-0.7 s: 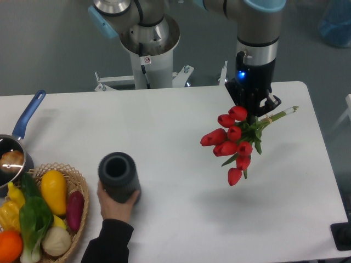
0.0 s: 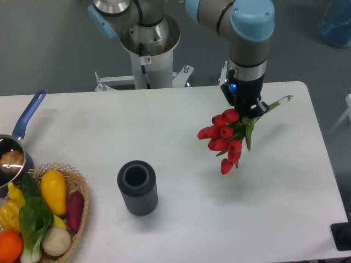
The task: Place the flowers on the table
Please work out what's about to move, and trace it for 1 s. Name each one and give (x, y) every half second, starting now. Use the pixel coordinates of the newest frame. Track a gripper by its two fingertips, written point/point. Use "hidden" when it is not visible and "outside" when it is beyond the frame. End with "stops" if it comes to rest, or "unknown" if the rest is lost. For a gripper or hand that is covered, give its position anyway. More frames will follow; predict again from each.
red tulip bouquet: (231, 135) (213, 155) (211, 153)
black robot gripper: (240, 119)/(245, 122) (226, 119)/(234, 127) (222, 114)/(246, 132)

